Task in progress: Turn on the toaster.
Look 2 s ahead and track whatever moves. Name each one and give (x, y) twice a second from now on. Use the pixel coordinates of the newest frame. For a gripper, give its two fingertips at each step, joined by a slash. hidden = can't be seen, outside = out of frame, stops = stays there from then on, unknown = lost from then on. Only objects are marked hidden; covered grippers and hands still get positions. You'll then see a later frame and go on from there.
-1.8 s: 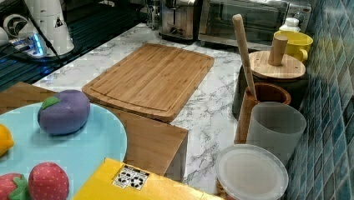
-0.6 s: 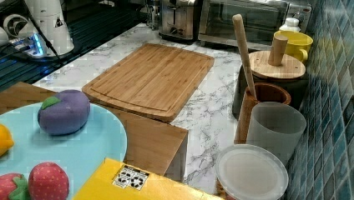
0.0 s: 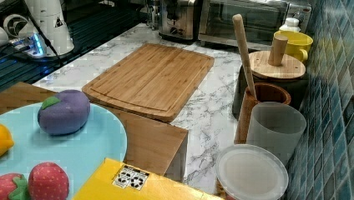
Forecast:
black toaster lever: (174, 8) (173, 14) (173, 20) stops
robot gripper: (173, 5)/(176, 6) (173, 11)/(177, 12) (174, 17)/(177, 17) stops

